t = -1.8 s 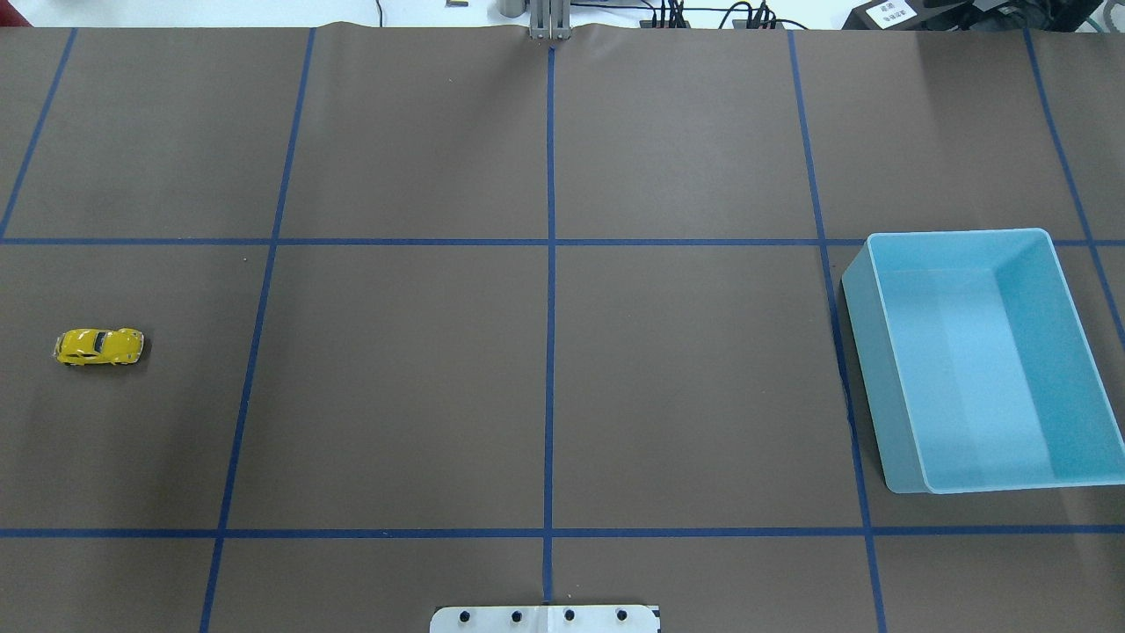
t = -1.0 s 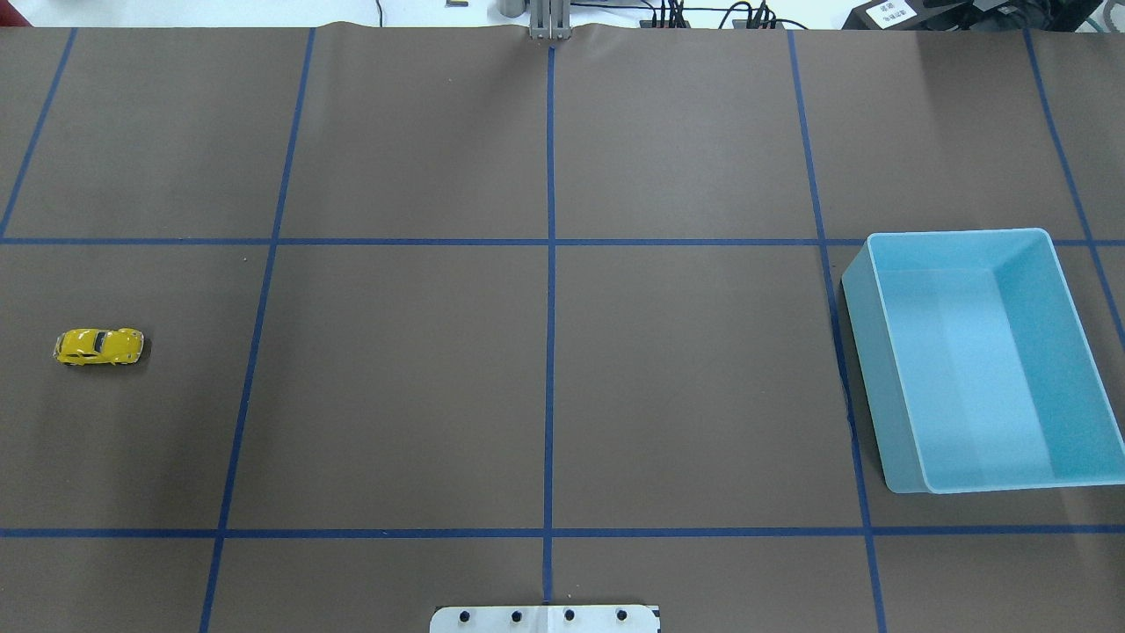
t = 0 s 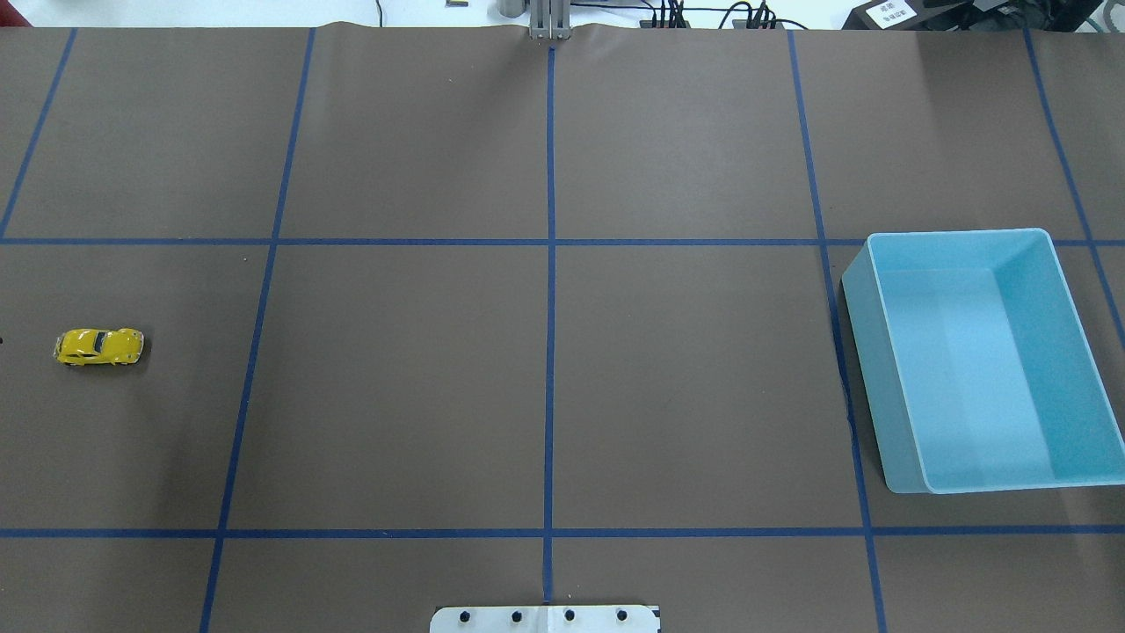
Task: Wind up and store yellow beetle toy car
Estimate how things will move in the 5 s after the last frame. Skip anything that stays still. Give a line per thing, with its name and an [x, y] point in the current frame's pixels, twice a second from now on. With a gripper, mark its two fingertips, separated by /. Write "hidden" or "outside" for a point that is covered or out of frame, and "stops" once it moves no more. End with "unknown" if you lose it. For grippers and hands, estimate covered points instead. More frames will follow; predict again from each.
yellow beetle toy car: [98, 346] [98, 346] [98, 346] [98, 346] [98, 346] [101, 346] [105, 345] [147, 348] [202, 353] [242, 361] [244, 371]
robot's left gripper: outside [2, 277]/outside [23, 272]/[8, 335] [76, 301]/[63, 363] [78, 309]/[66, 370] [92, 315]/[80, 371] [97, 328]/[89, 362] [124, 327]/[115, 357] [191, 318]/[180, 348] [249, 348]/[237, 377] [244, 357]/[231, 387]

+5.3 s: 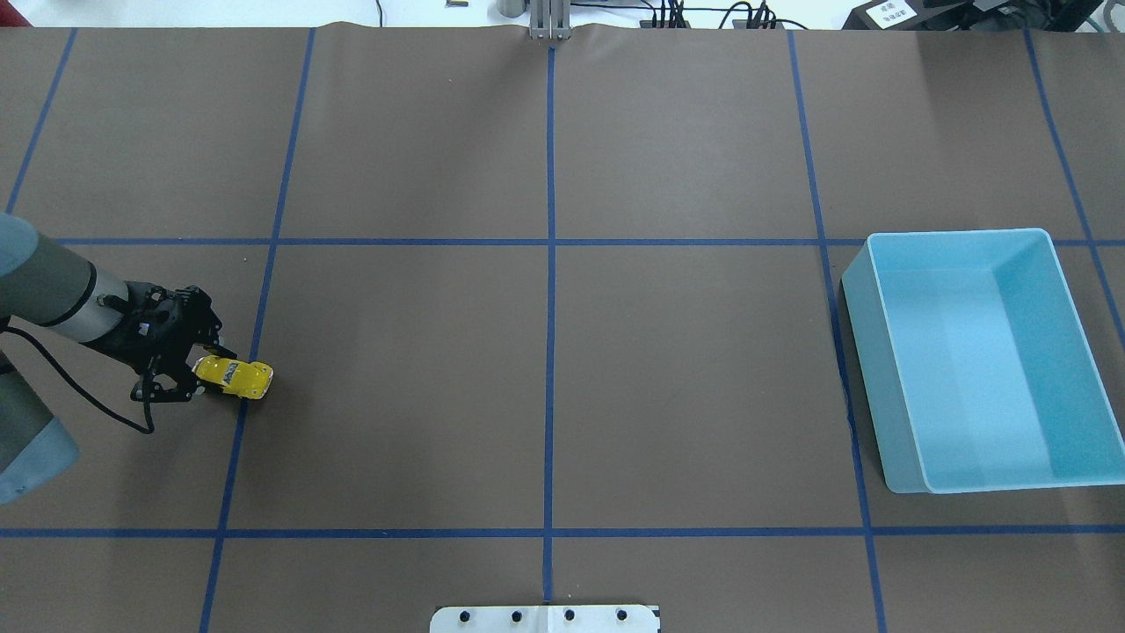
yellow beetle toy car: [234, 376] [216, 381] [203, 384] [191, 386] [182, 385] [176, 383] [173, 382] [169, 382] [161, 383] [252, 400] [447, 432]
robot's left gripper: [233, 362]/[220, 391] [214, 366]/[201, 395] [200, 370]/[187, 399] [189, 372]/[177, 401] [178, 369]/[165, 398] [174, 368]/[161, 397] [172, 367]/[159, 396] [167, 367]/[154, 396] [160, 369]/[147, 398] [157, 345]/[129, 406] [144, 331]/[117, 393]

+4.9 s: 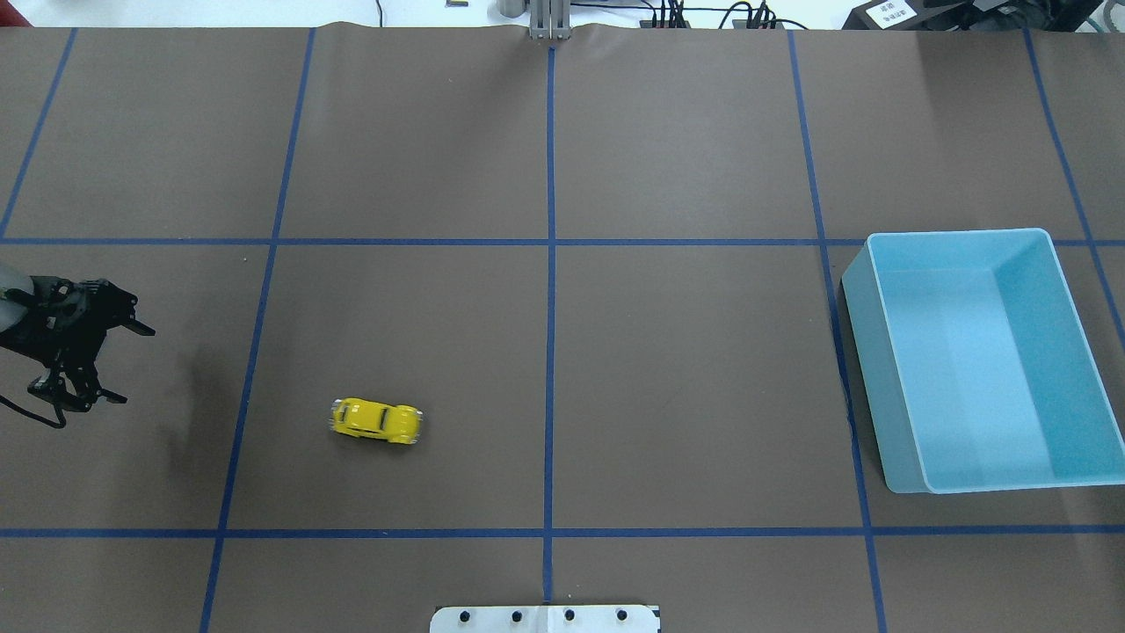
yellow beetle toy car: [376, 420] [654, 464] [790, 482] [814, 485] [833, 487] stops
robot's left gripper: [148, 334]/[120, 396] [122, 314]/[98, 376] [36, 276]/[26, 337] outside outside outside outside outside outside outside outside
robot's right gripper: outside outside outside outside outside outside outside [997, 296]/[1029, 251] [927, 313]/[944, 260] [850, 338]/[867, 276] [799, 446]/[805, 371]

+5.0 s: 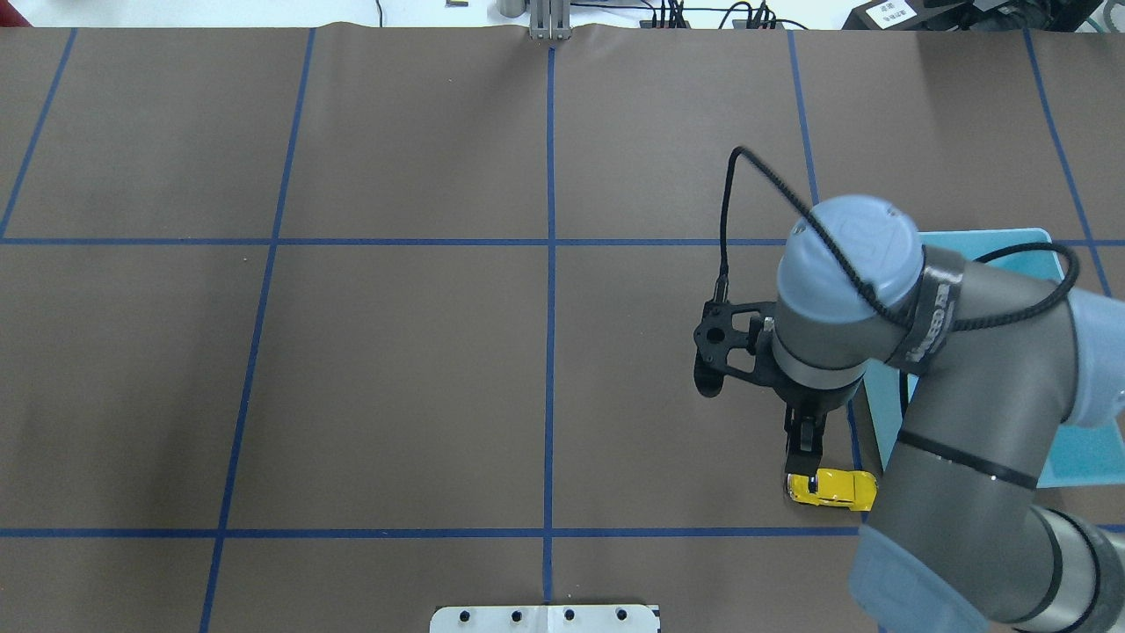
yellow beetle toy car: [833, 487] [833, 487] hidden hidden hidden [833, 487] hidden hidden [867, 358] [913, 336] [958, 314]
robot's right gripper: [799, 449]/[805, 373] [825, 468]/[818, 393] [821, 506]/[809, 434] [831, 527]/[816, 455] [844, 519]/[830, 448] [850, 509]/[838, 447] [845, 488]/[838, 451] [832, 454]/[828, 420] [886, 365]/[879, 331] [933, 325]/[923, 292] [994, 319]/[982, 286]

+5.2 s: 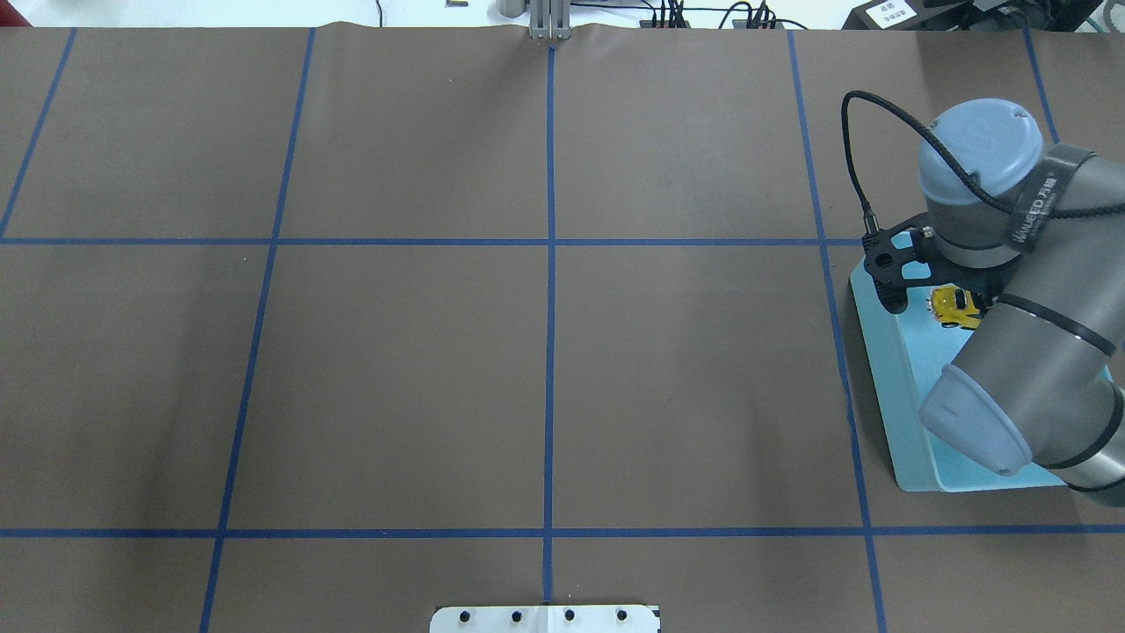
yellow beetle toy car: [972, 308] [960, 319] [949, 330] [937, 341] stops
robot's right gripper: [1004, 323]/[991, 289] [1013, 340]/[988, 273] [1038, 280]/[1028, 214] outside outside outside outside outside outside stops

